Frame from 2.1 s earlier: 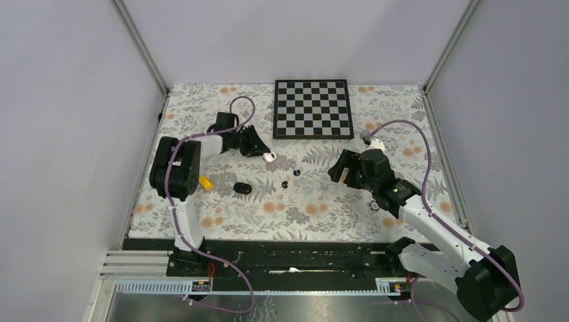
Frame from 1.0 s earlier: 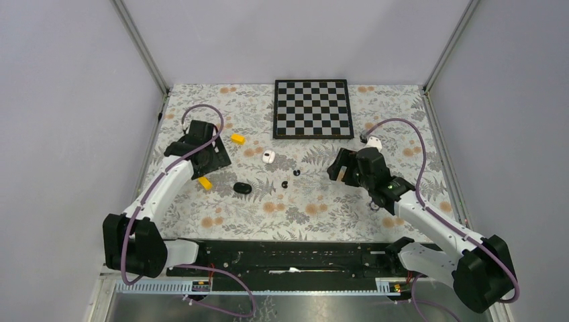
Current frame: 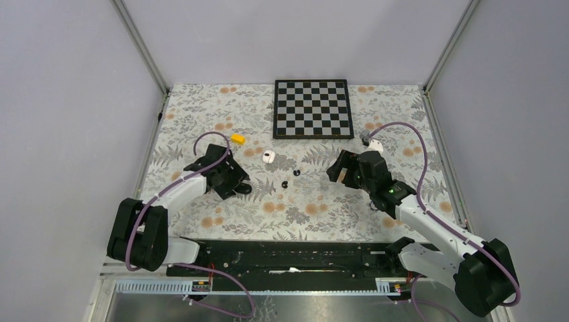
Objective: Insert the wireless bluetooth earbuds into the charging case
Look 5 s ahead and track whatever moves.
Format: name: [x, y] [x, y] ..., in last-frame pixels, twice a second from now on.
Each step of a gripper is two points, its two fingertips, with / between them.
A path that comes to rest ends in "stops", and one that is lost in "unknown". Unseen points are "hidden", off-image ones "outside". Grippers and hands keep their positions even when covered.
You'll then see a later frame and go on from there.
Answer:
black earbud charging case: [242, 188] [252, 181] [264, 173] [272, 169] [272, 169] [272, 169] [272, 169] [273, 170] [277, 175] stops
robot's left gripper: [235, 192]/[248, 179] [242, 189]/[249, 181] [260, 173]/[265, 171] [262, 169]/[269, 166] [247, 167]/[260, 160] [228, 167]/[240, 158] [232, 171]/[243, 162] [239, 176]/[250, 165] [264, 177]/[274, 166] [270, 173]/[277, 164] [274, 171]/[277, 167]
robot's right gripper: [328, 170]/[348, 175] [328, 170]/[348, 175] [325, 169]/[345, 172] [312, 172]/[330, 174] [292, 171]/[311, 166] [273, 173]/[288, 162] [272, 176]/[283, 166] [274, 176]/[281, 170] [278, 181]/[284, 175] [276, 181]/[283, 175] [272, 181]/[279, 175]

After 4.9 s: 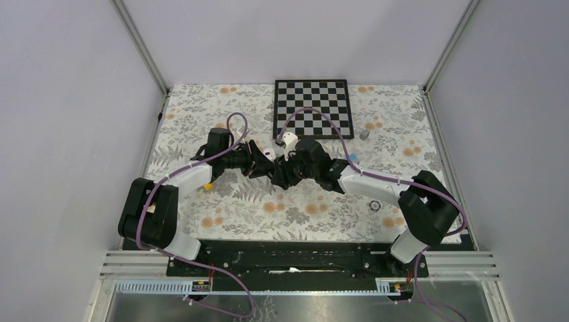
robot's right gripper: [272, 181]/[279, 175] [272, 181]/[279, 175] [272, 181]/[279, 176] [273, 181]/[280, 176] [289, 163]/[306, 157] [287, 163]/[299, 160] [278, 169]/[285, 168] [277, 170]/[285, 170] [280, 167]/[288, 168] [286, 162]/[294, 164] [275, 167]/[276, 171]

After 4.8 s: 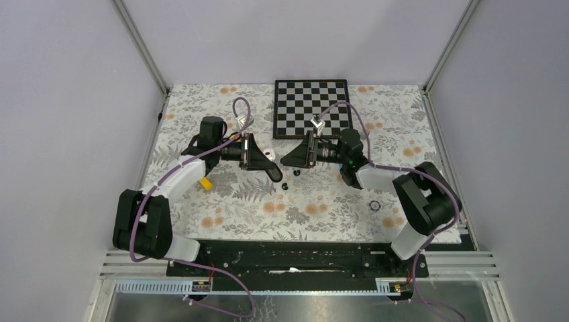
robot's right gripper: [280, 161]/[283, 163] [276, 167]/[275, 169] [273, 171]/[272, 173] [272, 171]/[272, 172] [273, 167]/[273, 169] [273, 166]/[273, 167] [277, 164]/[276, 168] [280, 163]/[279, 166] stops

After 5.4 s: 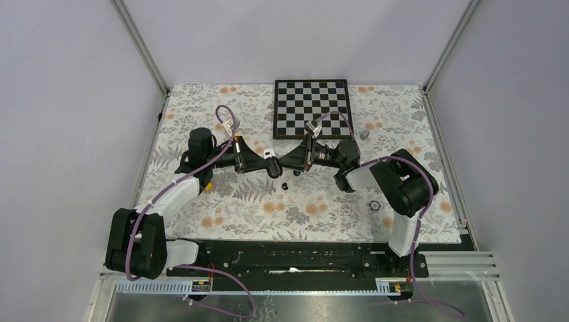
robot's left gripper: [270, 164]/[270, 163] [268, 167]/[268, 166] [267, 165]/[268, 164] [270, 156]/[270, 156] stops
robot's right gripper: [278, 160]/[277, 163] [279, 162]/[278, 164] [292, 155]/[291, 156] [296, 155]/[298, 159] [285, 148]/[281, 156] [279, 147]/[275, 155] [280, 145]/[276, 152] [283, 143]/[278, 150] stops

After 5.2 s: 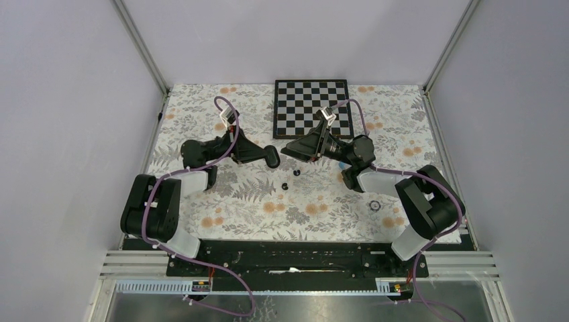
black earbud charging case: [271, 157] [272, 154] [272, 158] [272, 170] [273, 183] [273, 189] [273, 189] hidden hidden hidden hidden
robot's left gripper: [268, 152]/[268, 151] [269, 151]/[269, 151] [257, 172]/[259, 171] [255, 187]/[257, 187] [267, 184]/[274, 182] [262, 175]/[271, 173] [225, 170]/[233, 164] [227, 173]/[235, 168] [227, 176]/[235, 170] [227, 175]/[235, 169] [230, 187]/[238, 181]
robot's right gripper: [286, 145]/[281, 149] [285, 150]/[288, 153] [311, 164]/[329, 165] [317, 175]/[338, 175] [316, 175]/[338, 175] [302, 177]/[324, 175] [274, 189]/[291, 179] [268, 197]/[279, 186] [272, 193]/[279, 185] [270, 186]/[278, 183] [272, 203]/[275, 207]

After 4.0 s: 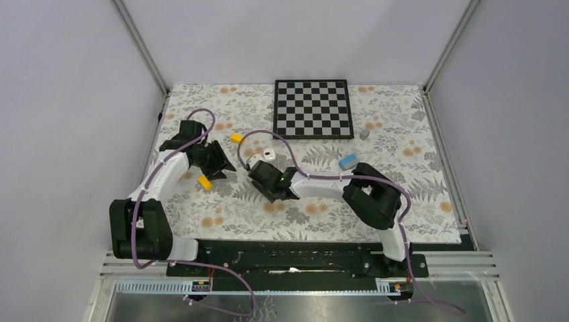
black earbud charging case: hidden hidden hidden [278, 207] [280, 205] [276, 200] [275, 198] [275, 198] [275, 198] [275, 198] [285, 193]
robot's left gripper: [227, 176]/[235, 170] [227, 175]/[235, 169] [230, 187]/[238, 181] [233, 187]/[241, 181] [248, 199]/[257, 194] [257, 205]/[266, 201] [259, 204]/[268, 200] [258, 195]/[275, 194] [264, 192]/[282, 196] [270, 197]/[279, 199] [285, 196]/[293, 199]
robot's right gripper: [272, 193]/[279, 185] [270, 186]/[278, 183] [272, 203]/[275, 207] [277, 205]/[279, 211] [279, 204]/[281, 210] [279, 201]/[281, 209] [281, 202]/[285, 210] [284, 192]/[294, 197] [317, 171]/[333, 175] [323, 176]/[340, 181] [318, 176]/[335, 180]

